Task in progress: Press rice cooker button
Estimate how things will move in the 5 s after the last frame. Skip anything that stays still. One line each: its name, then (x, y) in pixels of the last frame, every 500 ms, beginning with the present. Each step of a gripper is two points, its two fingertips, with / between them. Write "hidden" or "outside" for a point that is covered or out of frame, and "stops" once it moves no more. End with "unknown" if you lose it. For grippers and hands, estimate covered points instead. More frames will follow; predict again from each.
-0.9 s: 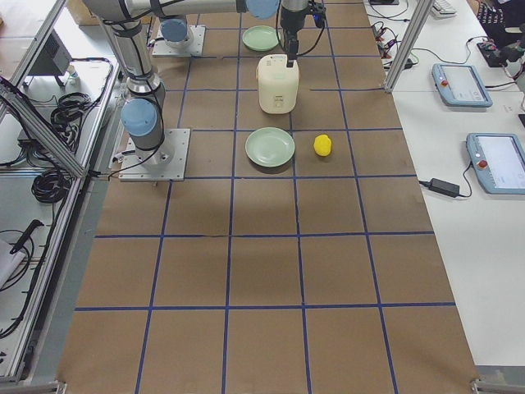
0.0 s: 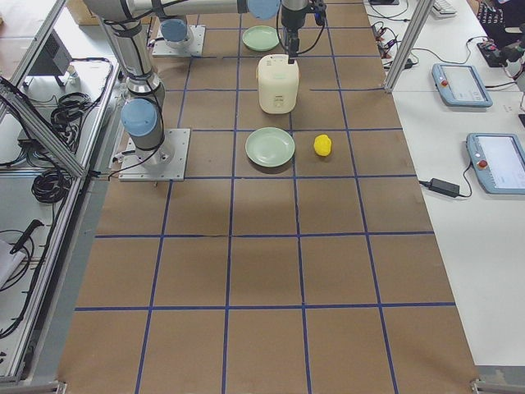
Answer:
cream rice cooker: (278, 84) (278, 84) (278, 84) (278, 84) (278, 84) (278, 84) (278, 84) (278, 77) (278, 68) stops
black robot gripper: (290, 63)/(292, 63) (287, 66)/(289, 66) (284, 69)/(286, 69) (283, 71)/(285, 71) (283, 74)/(285, 74) (282, 75)/(284, 75) (281, 76)/(283, 76) (289, 70)/(291, 70) (300, 60)/(303, 60) (296, 61)/(299, 61) (292, 62)/(295, 62)

